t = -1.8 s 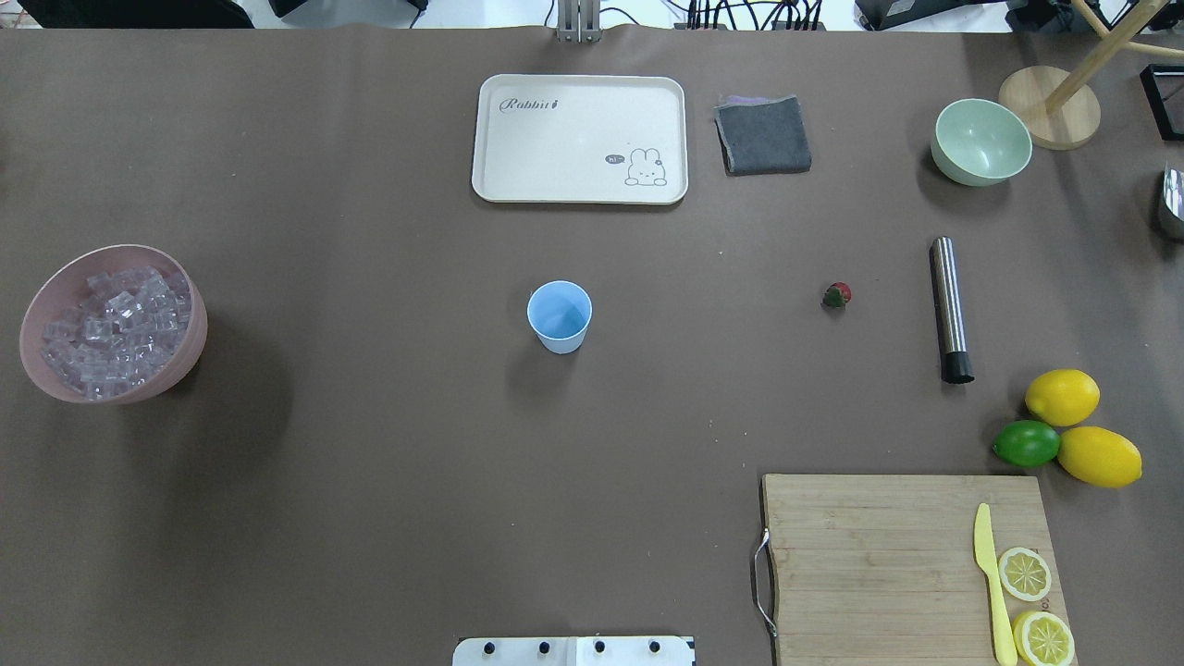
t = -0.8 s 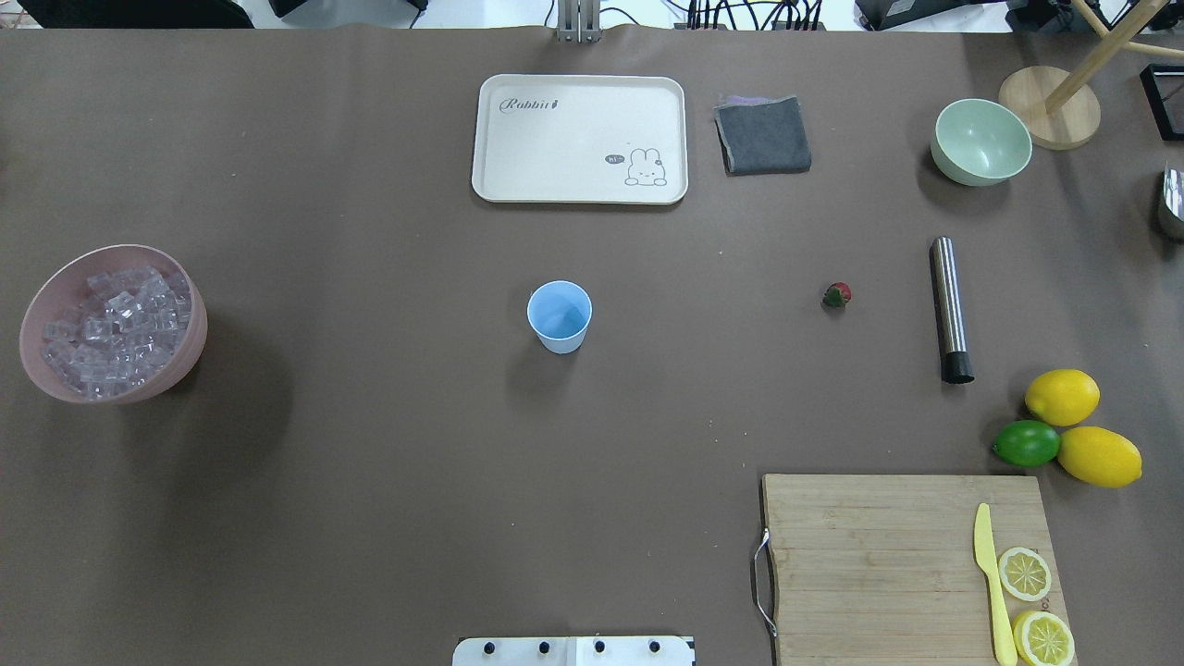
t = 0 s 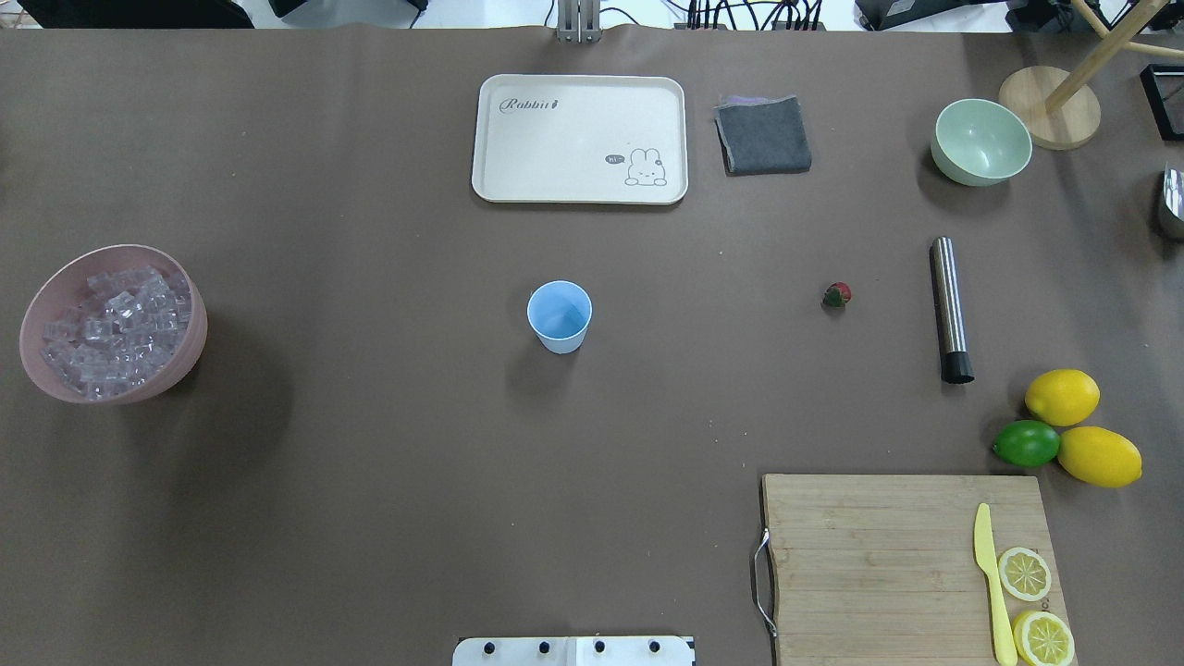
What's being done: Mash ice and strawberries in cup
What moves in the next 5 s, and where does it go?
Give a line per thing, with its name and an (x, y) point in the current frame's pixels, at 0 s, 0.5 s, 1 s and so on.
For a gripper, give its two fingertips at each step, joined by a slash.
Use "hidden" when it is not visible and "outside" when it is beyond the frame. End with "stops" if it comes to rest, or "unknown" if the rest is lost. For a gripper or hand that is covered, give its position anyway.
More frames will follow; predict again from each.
robot's left gripper: outside outside outside outside outside outside outside outside (3, 177)/(65, 199) (66, 239)/(117, 261) (101, 277)/(138, 296)

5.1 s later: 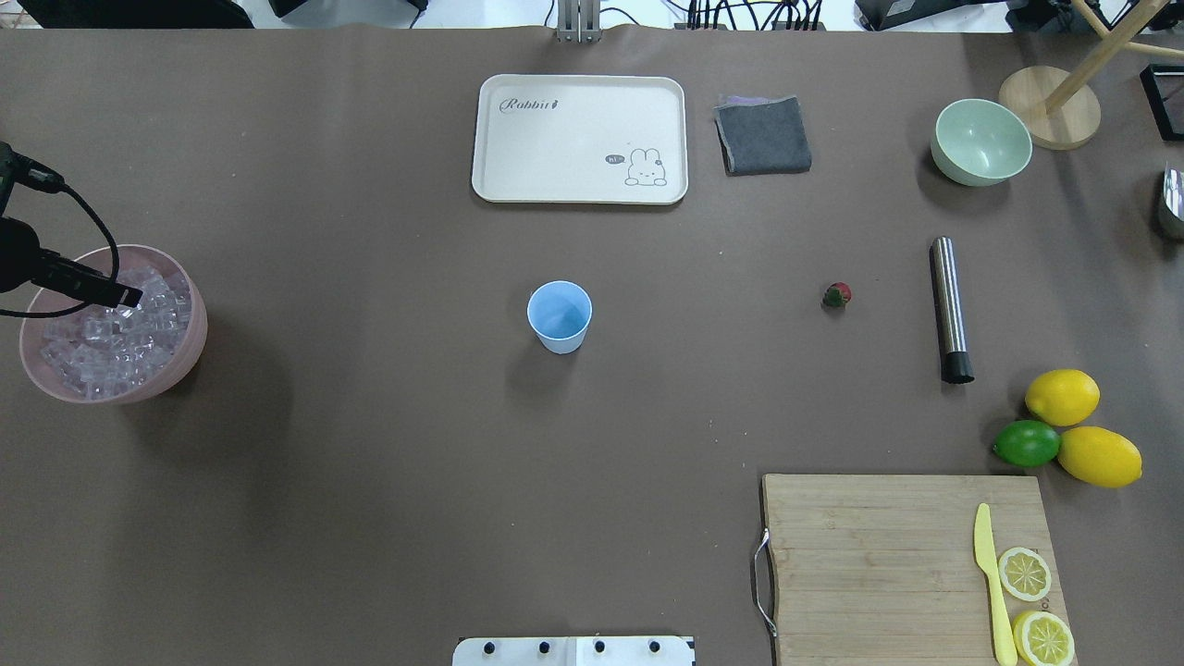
clear ice cube: (124, 309) (124, 309) (124, 309) (124, 309) (129, 312) (129, 313) (128, 314) (125, 307) (156, 258) (330, 221) (487, 269)
robot's left gripper: (101, 280)/(138, 298) (96, 284)/(133, 302) (98, 284)/(135, 303) (102, 290)/(138, 309) (107, 295)/(142, 314) (113, 303)/(142, 319) (121, 311)/(132, 317) (115, 304)/(126, 311) (126, 247)/(137, 251) (341, 229)/(354, 227) (510, 290)/(525, 288)

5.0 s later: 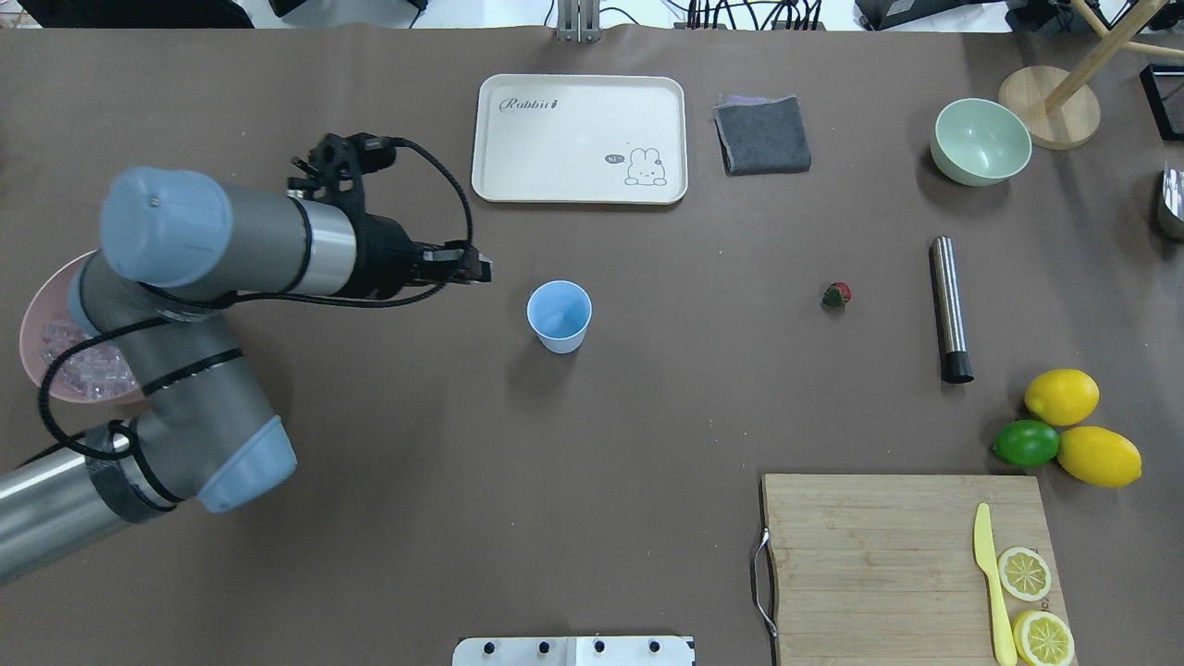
clear ice cube: (485, 268) (553, 297) (564, 306) (562, 318) stops
robot's left gripper: (508, 289)/(523, 287) (546, 308)/(562, 307) (550, 308)/(567, 307) (525, 303)/(585, 298) (401, 265)/(478, 271) (229, 299)/(307, 319) (99, 298)/(171, 325) (89, 272)/(150, 300) (114, 266)/(169, 292) (126, 264)/(179, 289) (131, 263)/(184, 288)

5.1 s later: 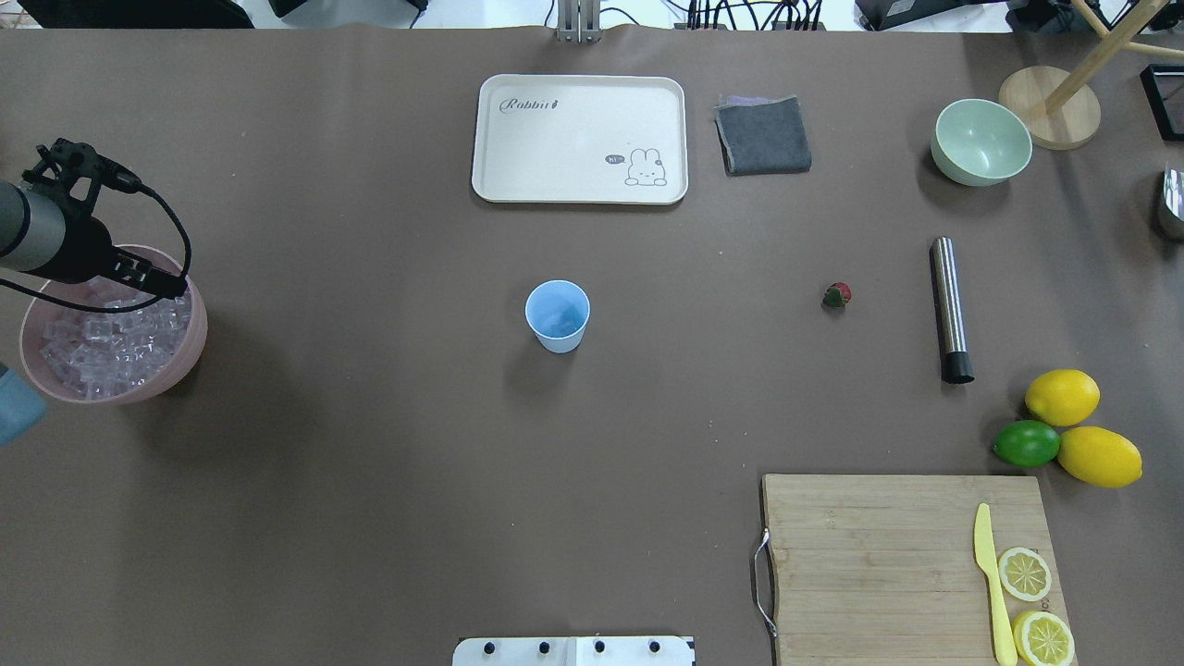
robot's left gripper: (132, 264)/(184, 288) (146, 269)/(179, 286) (157, 278)/(174, 286) (158, 279)/(170, 284) (133, 267)/(182, 290) (127, 270)/(180, 294) (128, 274)/(182, 298) (133, 278)/(186, 302) (142, 282)/(186, 302) (155, 289)/(177, 300) (147, 281)/(170, 292)

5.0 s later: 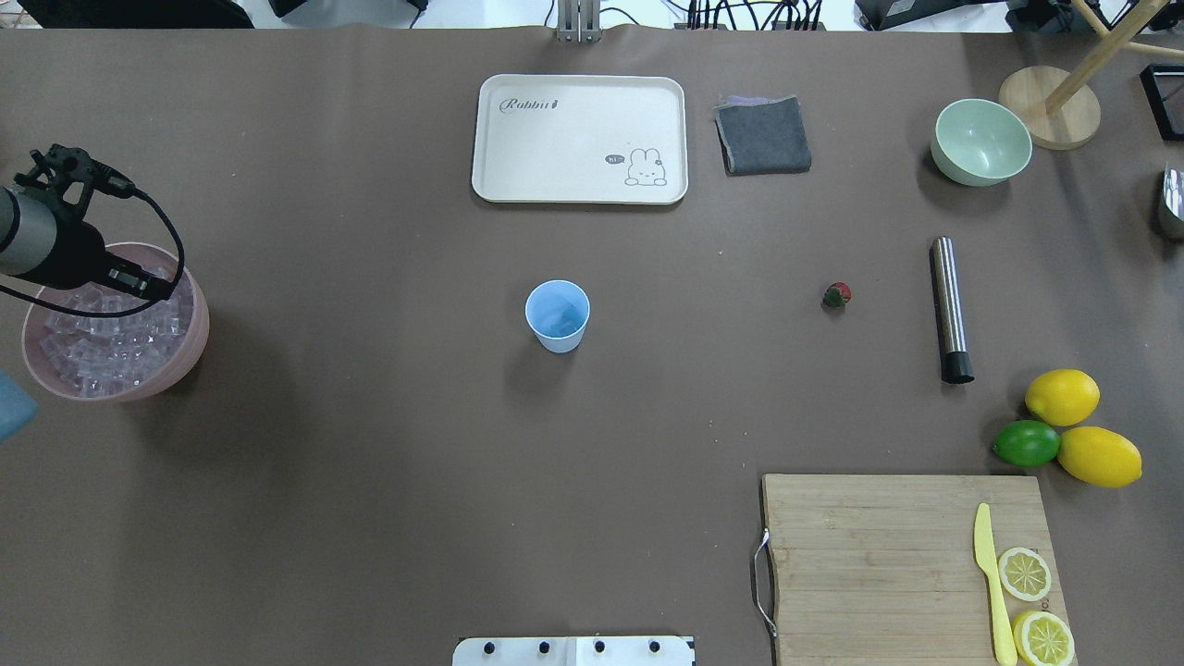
clear ice cube: (166, 292) (133, 265) (140, 231) (250, 228) (501, 280) (551, 315) (559, 324) (551, 325) stops
robot's left gripper: (148, 282)/(170, 293) (105, 258)/(128, 269) (153, 201)/(177, 210) (372, 215)/(397, 217) (523, 324)/(549, 327) (539, 318)/(566, 320) (546, 308)/(572, 311) (544, 300)/(582, 303) (500, 266)/(568, 271) (314, 239)/(385, 260) (90, 245)/(166, 277)

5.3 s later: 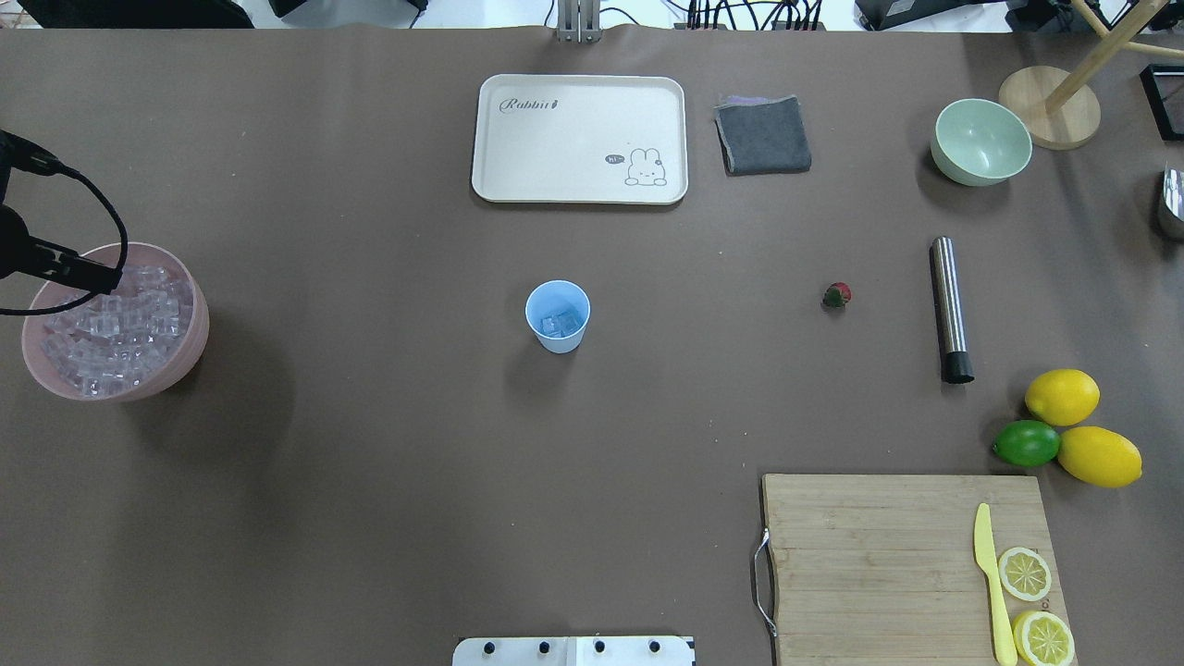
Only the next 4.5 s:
robot's left gripper: (41, 249)/(117, 279) (26, 271)/(98, 288) (38, 286)/(107, 300) (76, 310)/(136, 322) (76, 321)/(132, 331) (76, 322)/(131, 333) (80, 322)/(134, 333) (82, 322)/(135, 332) (85, 319)/(131, 328) (93, 320)/(124, 326)

